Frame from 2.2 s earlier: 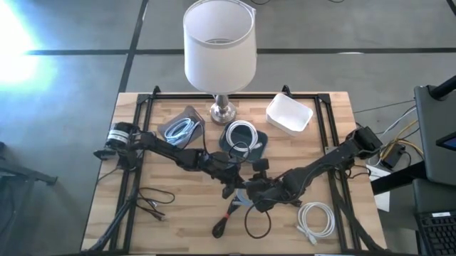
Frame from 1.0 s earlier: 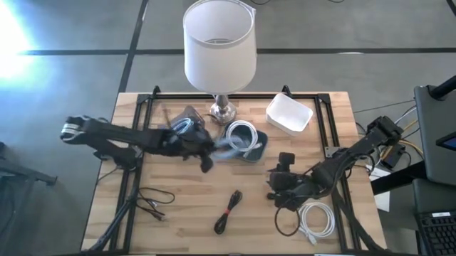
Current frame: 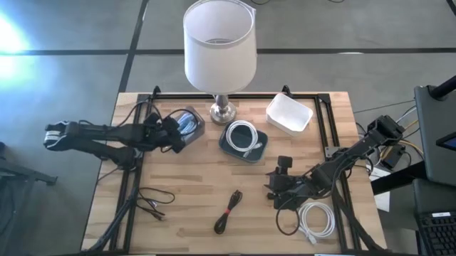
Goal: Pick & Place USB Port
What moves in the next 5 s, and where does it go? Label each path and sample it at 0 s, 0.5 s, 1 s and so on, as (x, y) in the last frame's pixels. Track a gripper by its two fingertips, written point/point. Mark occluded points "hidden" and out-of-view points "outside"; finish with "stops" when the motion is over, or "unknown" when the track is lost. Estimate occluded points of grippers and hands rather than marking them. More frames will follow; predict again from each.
small black cable bundle: (284, 200) (284, 200) (284, 200) (284, 200) (284, 194) (285, 180) (285, 166) hidden (291, 119) (289, 121) (287, 122)
robot's left gripper: (176, 126)/(177, 128) (174, 126)/(176, 129) (176, 124)/(182, 130) (192, 119)/(197, 126) (197, 121)/(202, 129) (197, 122)/(202, 129) (196, 125)/(201, 132) (206, 130)/(209, 138) (214, 139)/(216, 148) (222, 147)/(223, 155) (223, 147)/(224, 155)
robot's right gripper: (265, 184)/(266, 175) (264, 184)/(265, 175) (266, 192)/(266, 183) (273, 200)/(273, 192) (274, 199)/(274, 192) (276, 193)/(276, 193) (273, 162)/(273, 162) (282, 116)/(282, 115) (283, 112)/(283, 111) (279, 118)/(279, 117) (278, 120)/(280, 116)

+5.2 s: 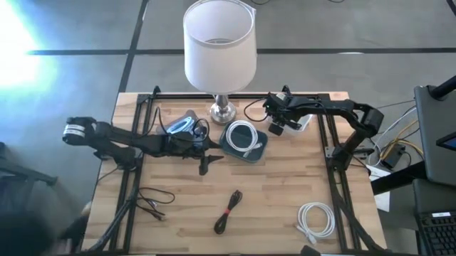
black cable with red tie: (228, 212) (228, 212) (228, 212) (228, 212) (226, 213) (227, 206) (248, 169) (269, 133) (293, 108) (290, 111) (292, 112)
robot's right gripper: (278, 119)/(280, 115) (275, 126)/(277, 122) (259, 164)/(258, 158) (241, 193)/(239, 187) (233, 201)/(231, 196) (242, 198)/(241, 195) (261, 187)/(261, 187) (281, 145)/(281, 145) (303, 120)/(304, 120) (301, 123)/(302, 123) (299, 122)/(299, 122)

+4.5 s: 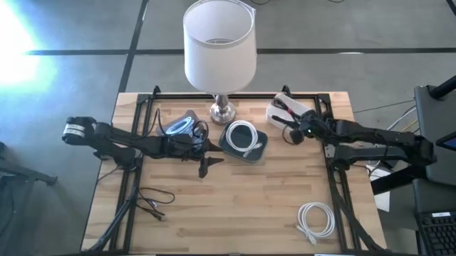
thin black looped cable: (152, 202) (152, 202) (152, 202) (152, 202) (152, 202) (152, 202) (152, 202) (153, 200) (155, 196) (171, 189) (198, 179)
robot's left gripper: (224, 150)/(225, 158) (224, 150)/(225, 158) (224, 150)/(224, 158) (224, 150)/(224, 158) (223, 158)/(223, 166) (193, 176)/(192, 185) (155, 190)/(155, 198) (143, 194)/(143, 202) (148, 201)/(148, 206) (165, 200)/(165, 201) (199, 176)/(199, 177)
robot's right gripper: (301, 123)/(302, 123) (299, 122)/(299, 122) (296, 123)/(298, 122) (294, 118)/(297, 116) (286, 126)/(289, 124) (269, 131)/(271, 128) (262, 138)/(263, 134) (262, 138)/(263, 135) (262, 139)/(264, 136) (257, 141)/(259, 137) (244, 162)/(244, 155)

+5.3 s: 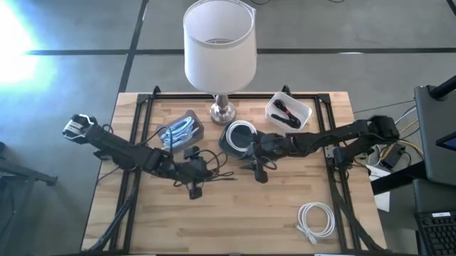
thin black looped cable: (214, 174) (217, 169) (222, 175) (225, 172) (227, 170) (229, 168) (230, 168) (231, 168) (241, 166) (267, 144) (291, 112)
robot's left gripper: (213, 174)/(213, 174) (212, 169)/(212, 170) (216, 176)/(216, 176) (220, 169)/(220, 169) (219, 165)/(219, 165) (222, 162)/(222, 162) (222, 160)/(222, 161) (222, 160)/(223, 163) stops
robot's right gripper: (240, 167)/(239, 160) (234, 174)/(231, 166) (225, 168)/(222, 161) (231, 172)/(229, 165) (234, 174)/(231, 167) (235, 171)/(233, 164) (235, 169)/(234, 166) (237, 168)/(237, 167) (247, 169)/(247, 169) (272, 143)/(272, 143) (294, 116)/(294, 116)

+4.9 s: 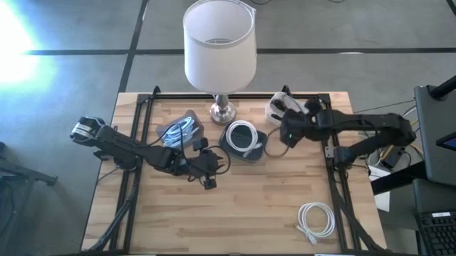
large white coiled cable: (316, 221) (316, 221) (316, 221) (316, 221) (316, 221) (316, 221) (316, 221) (316, 222) (309, 219) (296, 215) (264, 180)
robot's right gripper: (292, 119)/(292, 119) (290, 116)/(290, 116) (293, 116)/(294, 115) (290, 116)/(294, 112) (298, 138)/(301, 134) (318, 186)/(319, 182) (315, 204)/(316, 201) (317, 207)/(317, 204) (316, 208)/(317, 205) (302, 202)/(302, 201) (265, 173)/(265, 172)

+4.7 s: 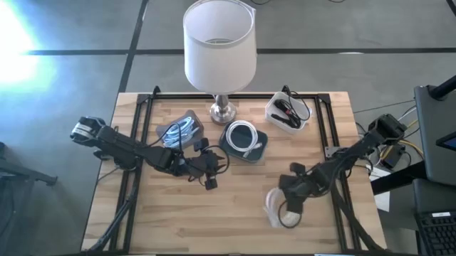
large white coiled cable: (283, 207) (251, 161) (243, 138) (245, 133) (246, 135) stops
robot's left gripper: (224, 158)/(226, 163) (225, 158)/(226, 163) (225, 158)/(226, 164) (224, 159)/(225, 164) (224, 159)/(225, 164) (224, 159)/(226, 164) (224, 158)/(225, 164) (212, 147)/(214, 152) (197, 148)/(198, 153) (185, 142)/(186, 147) (181, 142)/(182, 147)
robot's right gripper: (287, 193)/(287, 192) (257, 150)/(258, 149) (252, 130)/(253, 129) (259, 123)/(260, 122) (261, 126)/(263, 125) (260, 127)/(264, 124) (261, 129)/(264, 125) (279, 145)/(280, 141) (282, 153)/(282, 150) (290, 150)/(290, 147) (293, 150)/(293, 147)

